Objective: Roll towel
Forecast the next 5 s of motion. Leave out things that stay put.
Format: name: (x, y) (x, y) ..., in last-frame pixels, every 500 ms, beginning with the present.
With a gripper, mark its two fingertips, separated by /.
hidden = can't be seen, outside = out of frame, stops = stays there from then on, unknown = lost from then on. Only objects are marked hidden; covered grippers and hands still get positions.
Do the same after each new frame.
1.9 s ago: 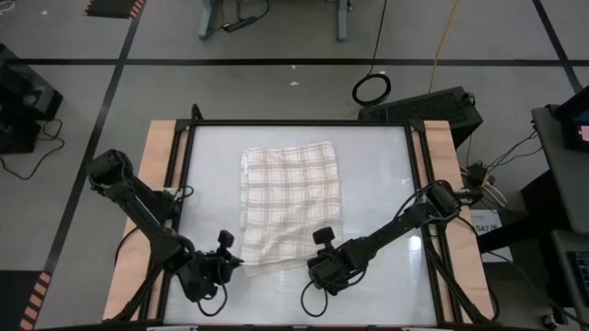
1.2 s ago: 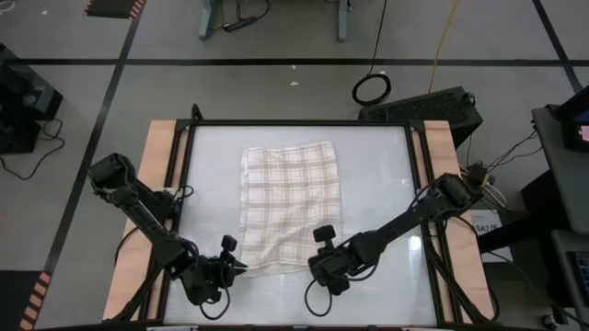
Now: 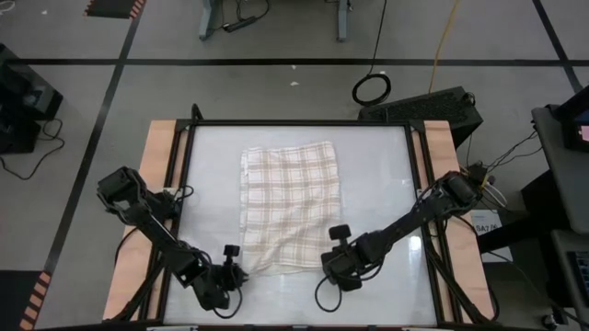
robot's left gripper: (248, 277)/(247, 280) (254, 220)/(255, 224) (260, 134)/(262, 137) (256, 141)/(259, 145) (248, 137)/(254, 144) (244, 139)/(250, 146) (246, 143)/(252, 149) (252, 145)/(252, 146) (245, 145)/(245, 145) (237, 148)/(237, 148) (235, 147)/(236, 148)
robot's right gripper: (335, 259)/(334, 259) (326, 245)/(326, 244) (320, 217)/(320, 216) (320, 216)/(319, 215) stops

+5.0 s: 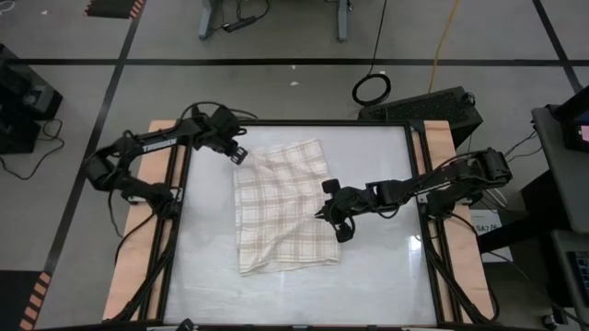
robot's left gripper: (235, 147)/(236, 148) (232, 145)/(240, 154) (237, 197)/(241, 205) (241, 197)/(241, 204) (244, 195)/(242, 202) (246, 198)/(242, 203) (247, 199)/(246, 201) (247, 198)/(247, 199) (240, 202)/(240, 202) (234, 202)/(233, 203) (233, 194)/(231, 202)
robot's right gripper: (315, 216)/(315, 215) (327, 221)/(327, 220) (329, 224)/(328, 223) (330, 224)/(330, 223) (328, 205)/(328, 204) (330, 214)/(330, 213) (331, 214)/(331, 213) (331, 214)/(331, 213) (329, 207)/(329, 206) (327, 217)/(327, 216) (319, 229)/(319, 228)

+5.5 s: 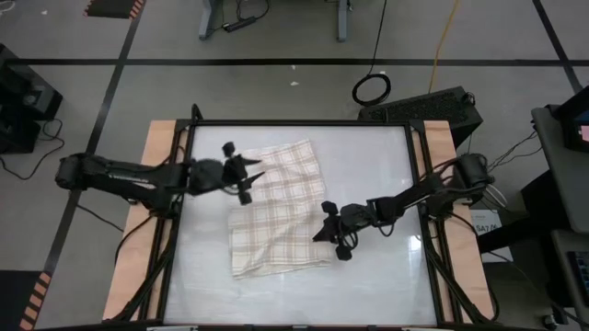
white and beige plaid towel: (277, 211) (277, 211) (278, 212) (280, 218) (281, 228) (284, 233) (285, 234) (285, 234) (284, 234) stops
robot's left gripper: (262, 161)/(265, 171) (267, 131)/(272, 140) (295, 142)/(296, 150) (299, 155)/(301, 164) (298, 154)/(300, 161) (295, 152)/(296, 157) (284, 205)/(285, 211) (280, 238)/(281, 244) (256, 248)/(257, 254) (264, 238)/(265, 245) (255, 167)/(259, 173)
robot's right gripper: (313, 241)/(313, 240) (308, 245)/(308, 244) (313, 249)/(313, 248) (316, 256)/(316, 255) (321, 266)/(320, 265) (327, 265)/(326, 264) (314, 203)/(314, 202) (301, 179)/(301, 178) (307, 172)/(307, 171) (308, 167)/(308, 167) (314, 197)/(314, 196)

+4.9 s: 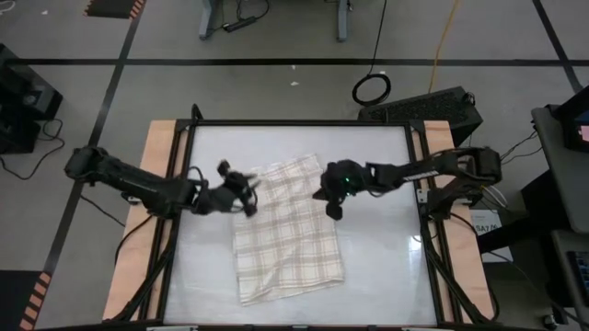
robot's left gripper: (258, 176)/(262, 181) (246, 162)/(250, 167) (218, 170)/(229, 179) (222, 170)/(228, 175) (224, 174)/(230, 179) (228, 178)/(231, 180) (229, 179)/(229, 179) (235, 166)/(235, 166) (229, 164)/(230, 165) (225, 157)/(233, 165) (228, 157)/(235, 164)

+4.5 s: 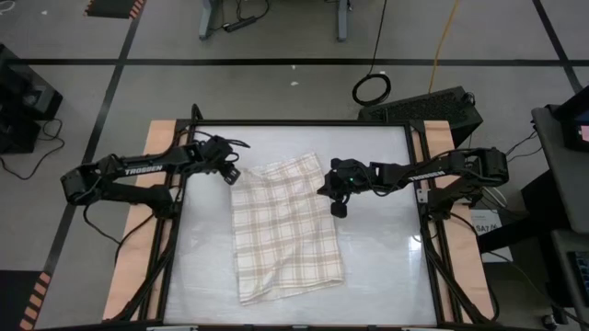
robot's left gripper: (225, 157)/(233, 165) (228, 157)/(235, 164) (224, 161)/(236, 172) (230, 164)/(238, 173) (233, 172)/(234, 173) (236, 171)/(236, 171) (240, 170)/(241, 171) (241, 171)/(242, 172) (241, 171)/(242, 172) (241, 171)/(242, 171) (239, 160)/(240, 161)
robot's right gripper: (317, 192)/(317, 191) (317, 192)/(317, 191) (317, 192)/(317, 191) (317, 192)/(317, 191) (317, 192)/(317, 191) (314, 180)/(314, 180) (320, 156)/(323, 151) (312, 157)/(318, 149) (313, 159)/(318, 153) (314, 158)/(315, 157) (313, 151)/(313, 151)

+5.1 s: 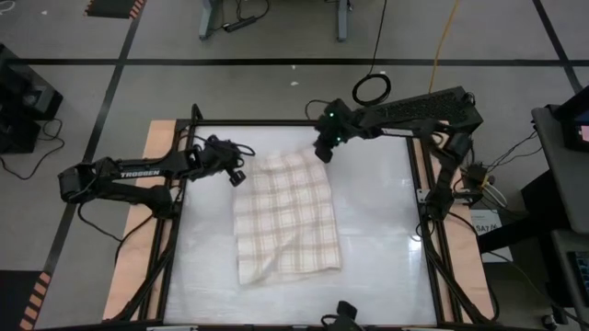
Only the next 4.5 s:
white and beige plaid towel: (284, 216) (287, 202) (288, 209) (289, 218) (289, 225) (289, 232) (288, 236) (285, 240) (282, 243) (283, 245)
robot's left gripper: (240, 155)/(240, 156) (241, 150)/(241, 150) (243, 168)/(243, 169) (245, 197)/(245, 197) (243, 213)/(243, 214) (240, 226)/(240, 227) (240, 232)/(240, 233) (237, 239)/(237, 240) (232, 244)/(232, 245) (231, 244)/(230, 249)
robot's right gripper: (313, 144)/(313, 144) (322, 135)/(322, 135) (326, 156)/(326, 156) (330, 185)/(330, 185) (333, 206)/(333, 206) (338, 226)/(338, 226) (337, 236)/(337, 236) (336, 247)/(336, 247) (335, 255)/(335, 255) (336, 263)/(335, 261)

